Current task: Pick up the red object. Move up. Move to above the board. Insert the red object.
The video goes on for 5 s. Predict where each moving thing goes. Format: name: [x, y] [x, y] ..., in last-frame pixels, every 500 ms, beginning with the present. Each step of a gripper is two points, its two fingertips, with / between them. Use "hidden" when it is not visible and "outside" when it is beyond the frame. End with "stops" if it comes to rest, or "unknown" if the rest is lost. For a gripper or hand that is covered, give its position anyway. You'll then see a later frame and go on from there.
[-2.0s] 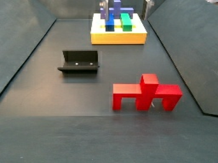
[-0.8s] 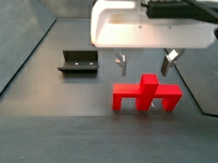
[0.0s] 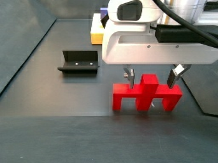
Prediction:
red three-legged block: [147, 93] [149, 93] [151, 93] [148, 91] [152, 75] [155, 60] [169, 18] [155, 2] hidden hidden hidden
gripper: [131, 85]/[167, 85] [138, 85]/[161, 85] [143, 85]/[159, 85] [139, 83]/[155, 83] [138, 81]/[154, 81] [141, 63]/[159, 64] outside outside outside outside outside

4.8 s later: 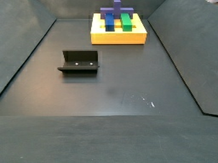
red three-legged block: hidden hidden [121, 1] [118, 3] [117, 7] stops

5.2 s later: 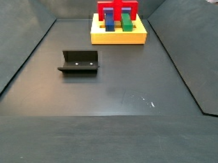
red three-legged block: [118, 7] [118, 7] [118, 7] [117, 7] [118, 7] [120, 8] [119, 10] [119, 12] [118, 14] [118, 16] [118, 18]
gripper: outside outside outside outside outside outside [114, 2]/[123, 2] [113, 4]/[123, 3] [112, 6]/[122, 6] [114, 8]/[124, 8] [113, 9]/[122, 9]

